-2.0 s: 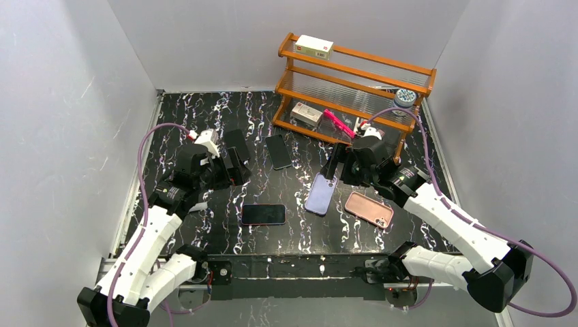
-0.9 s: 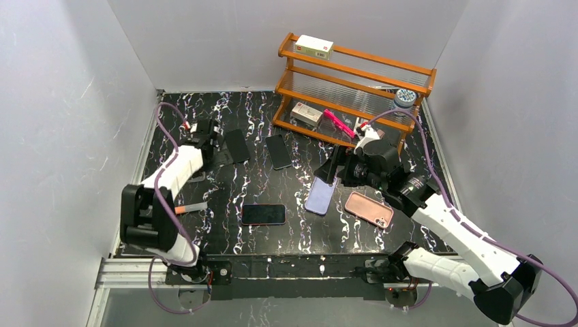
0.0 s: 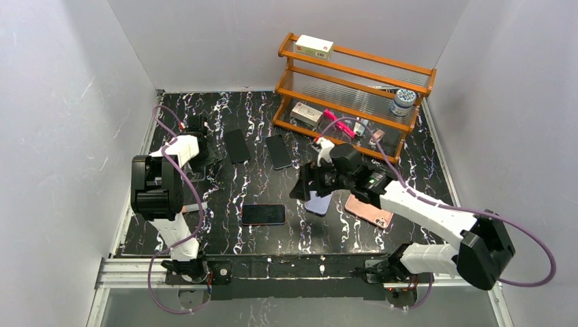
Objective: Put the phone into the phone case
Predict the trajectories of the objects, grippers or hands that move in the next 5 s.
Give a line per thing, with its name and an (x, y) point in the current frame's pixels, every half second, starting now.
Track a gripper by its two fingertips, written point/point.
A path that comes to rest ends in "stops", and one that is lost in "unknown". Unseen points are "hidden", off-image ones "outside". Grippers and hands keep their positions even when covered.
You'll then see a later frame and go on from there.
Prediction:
robot's left gripper: (205, 170)/(216, 164) (208, 169)/(220, 163) (208, 169)/(221, 162) (207, 170)/(222, 161) (207, 170)/(222, 161) (207, 170)/(222, 161) (205, 171)/(221, 163) (203, 173)/(219, 165) (196, 176)/(212, 166) stops
robot's right gripper: (290, 194)/(308, 188) (265, 217)/(275, 197) (260, 227)/(263, 204) (255, 233)/(255, 208) (254, 227)/(255, 202) (252, 227)/(252, 206) (252, 225)/(251, 205) (258, 224)/(259, 201) stops

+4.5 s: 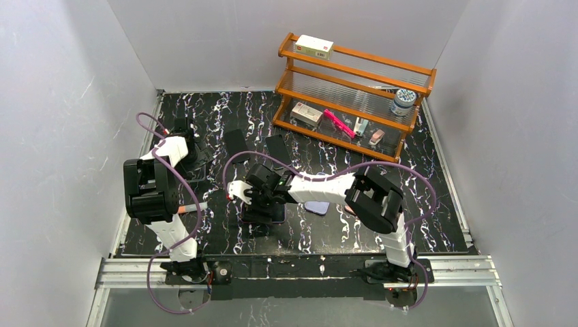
black phone with pink edge: (263, 212) (267, 215) (271, 218) (274, 219) (275, 220) (276, 219) (279, 219) (286, 212) (294, 206) stops
clear phone case: (196, 165) (196, 164) (197, 163) (204, 158) (208, 158) (211, 158) (211, 161) (233, 167) (260, 184) (268, 205) (268, 205)
robot's left gripper: (192, 177)/(208, 166) (196, 175)/(207, 168) (200, 170)/(208, 165) (204, 165)/(213, 160) (211, 158)/(217, 155) (220, 159)/(224, 158) (221, 161)/(221, 161) (244, 165)/(244, 165) (270, 195)/(270, 195) (265, 196)/(276, 201) (243, 203)/(251, 200)
robot's right gripper: (258, 224)/(260, 203) (259, 224)/(261, 204) (265, 228)/(268, 208) (268, 229)/(271, 209) (269, 229)/(272, 209) (271, 229)/(274, 209) (272, 228)/(276, 208) (277, 219)/(282, 198) (289, 217)/(296, 194) (292, 218)/(299, 195) (292, 220)/(297, 198)

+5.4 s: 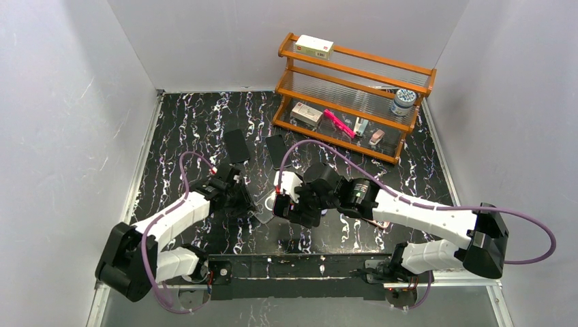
black phone with pink edge: (296, 209) (295, 211) (296, 212) (290, 215) (276, 214) (266, 211) (264, 209) (267, 213) (270, 216) stops
clear phone case: (268, 205) (270, 207) (272, 215) (270, 217) stops
robot's left gripper: (250, 213)/(256, 209) (256, 213)/(258, 211) (250, 212)/(250, 212) (249, 209)/(256, 208) (225, 187)/(241, 176) (216, 191)/(233, 176) (221, 193)/(236, 180) (229, 195)/(239, 185) (238, 203)/(246, 193) (252, 208)/(259, 202) (249, 214)/(256, 208)
robot's right gripper: (290, 220)/(295, 197) (289, 223)/(294, 201) (290, 224)/(294, 201) (286, 227)/(290, 205) (273, 227)/(275, 205) (259, 221)/(261, 200) (257, 218)/(259, 197) (263, 224)/(265, 204) (264, 224)/(268, 205) stops

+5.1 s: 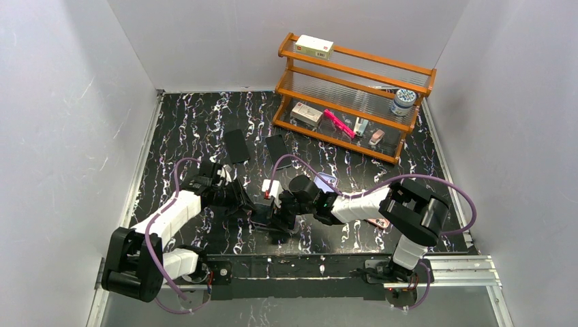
robot's right gripper: (267, 224)/(271, 205) (267, 225)/(272, 205) (264, 223)/(272, 200) (267, 216)/(280, 198) (284, 214)/(297, 211) (291, 224)/(302, 223) (293, 224)/(300, 224) (294, 224)/(300, 224) (282, 225)/(300, 215) (280, 227)/(289, 206) (276, 225)/(284, 205)

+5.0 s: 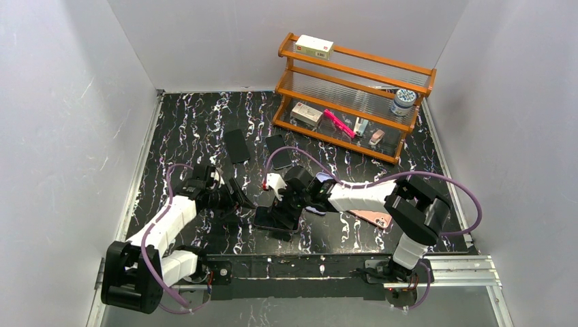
black phone with pink edge: (275, 219) (275, 219) (275, 220) (274, 224) (273, 225) (273, 225) (276, 225) (277, 225) (283, 205) (293, 182) (296, 186)
clear phone case: (275, 220) (275, 220) (275, 221) (274, 224) (273, 226) (273, 226) (276, 226) (277, 226) (283, 205) (293, 182) (296, 186)
robot's left gripper: (243, 218)/(254, 207) (257, 226)/(261, 221) (266, 223)/(267, 222) (268, 214)/(270, 213) (254, 217)/(265, 210) (256, 231)/(261, 227) (263, 227)/(264, 225) (267, 224)/(268, 223) (266, 200)/(277, 190) (271, 182)/(279, 172) (280, 175)/(280, 170)
robot's right gripper: (276, 225)/(284, 205) (281, 217)/(290, 203) (282, 218)/(291, 209) (280, 223)/(288, 219) (279, 222)/(287, 220) (278, 221)/(287, 219) (276, 219)/(283, 220) (275, 220)/(279, 221) (277, 208)/(278, 208) (292, 175)/(292, 176) (297, 181)/(296, 181)

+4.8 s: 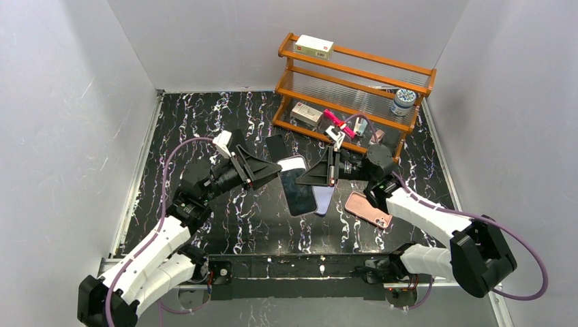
black phone with pink edge: (296, 185) (294, 188) (291, 186) (289, 167) (288, 168) (290, 170) (287, 174) (287, 177) (287, 179) (284, 179) (273, 182)
clear phone case: (296, 185) (294, 188) (291, 186) (289, 167) (288, 168) (290, 170) (287, 174) (287, 177) (287, 179) (284, 179) (273, 182)
robot's left gripper: (279, 173)/(280, 167) (280, 171)/(280, 171) (277, 179)/(282, 174) (279, 193)/(281, 186) (280, 189)/(280, 189) (279, 190)/(282, 183) (285, 184)/(285, 183) (284, 186)/(284, 186) (285, 189)/(285, 188) (283, 187)/(284, 187) (269, 190)/(269, 189)
robot's right gripper: (296, 180)/(296, 180) (293, 183)/(293, 183) (290, 180)/(290, 181) (290, 162)/(290, 163) (289, 162)/(290, 163) (291, 164)/(291, 165) (287, 170)/(288, 170) (291, 166)/(292, 168) (294, 158)/(295, 160) (295, 158)/(296, 159) (296, 158)/(303, 160)

